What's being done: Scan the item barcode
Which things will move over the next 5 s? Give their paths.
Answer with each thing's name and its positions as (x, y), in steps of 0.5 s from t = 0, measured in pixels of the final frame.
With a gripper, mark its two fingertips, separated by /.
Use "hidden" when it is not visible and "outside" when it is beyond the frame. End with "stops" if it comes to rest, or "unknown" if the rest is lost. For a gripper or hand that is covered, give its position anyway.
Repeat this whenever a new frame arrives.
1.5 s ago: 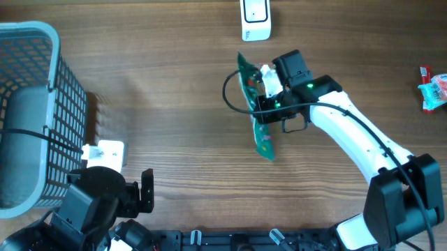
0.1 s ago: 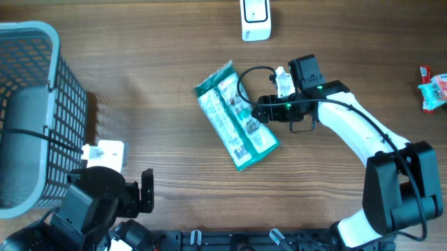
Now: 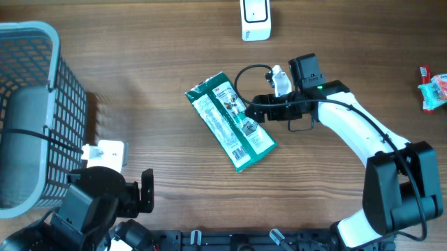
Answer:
green 3M gloves packet: (230, 121) (226, 123) (222, 125) (227, 124) (235, 122) (242, 120) (242, 114) (257, 124) (250, 129) (230, 123) (214, 110)
robot's left gripper: (105, 169)/(151, 172) (105, 169)/(151, 172) (105, 169)/(151, 172) (105, 169)/(151, 172) (105, 169)/(151, 172) (105, 169)/(151, 172) (146, 135)/(188, 146) (172, 128)/(208, 125) (209, 116)/(238, 105) (223, 99)/(223, 99) (210, 89)/(210, 89)
robot's right gripper: (246, 113)/(266, 112) (235, 121)/(256, 114) (226, 130)/(242, 121) (242, 137)/(242, 137) (245, 123)/(245, 123) (248, 124)/(248, 123) (251, 120)/(251, 120) (271, 126)/(271, 126) (270, 130)/(270, 130) (271, 129)/(272, 128) (265, 123)/(271, 105)

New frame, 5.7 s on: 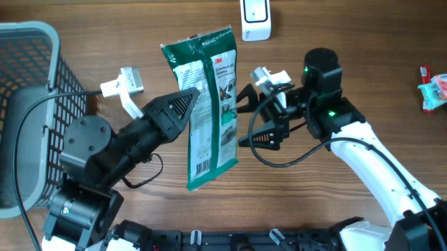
green 3M gloves packet: (208, 107) (219, 108) (230, 108) (249, 85) (266, 27) (242, 4) (249, 7) (327, 7) hidden (440, 100) (435, 109)
small teal and pink packet: (435, 92) (435, 92) (435, 92) (435, 92) (435, 92) (435, 92) (435, 92) (435, 92) hidden (433, 92) (427, 96)
red stick sachet: (426, 89) (426, 89) (426, 89) (426, 89) (426, 89) (426, 89) (426, 89) (426, 89) hidden (426, 89) (417, 91)
robot's left gripper: (196, 91)/(196, 91) (199, 92)/(199, 92) (187, 112)/(209, 98) (157, 151)/(186, 130) stops
robot's right gripper: (241, 144)/(225, 115) (226, 142)/(221, 135) (223, 130)/(223, 130) (241, 103)/(241, 103) (255, 46)/(255, 46) (245, 17)/(245, 17) (239, 6)/(239, 6) outside outside outside outside

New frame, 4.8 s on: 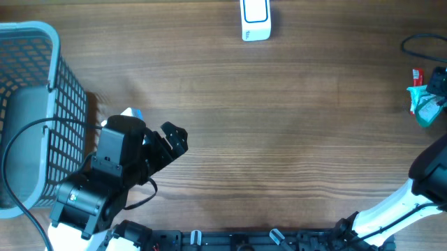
green 3M gloves packet: (435, 109) hidden (441, 120) (437, 116) (430, 107) (425, 98) stops
robot's right gripper: (445, 85)/(445, 85) outside outside outside (421, 38)/outside (355, 56)/(404, 53) (354, 102)/(400, 104) (342, 119)/(381, 120) (341, 122)/(377, 121) (327, 127)/(358, 128) (327, 127)/(358, 128)

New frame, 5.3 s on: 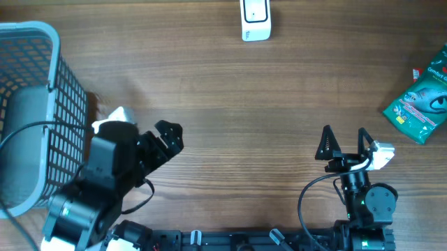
robot's left gripper: (151, 148)/(179, 127) (127, 122)/(159, 125) (126, 126)/(163, 130) (117, 134)/(153, 132) stops
robot's right gripper: (327, 127)/(358, 128) (326, 127)/(358, 128) (326, 127)/(358, 128) (326, 127)/(358, 128) (326, 127)/(358, 128) (326, 127)/(358, 128) (317, 130)/(354, 126) stops

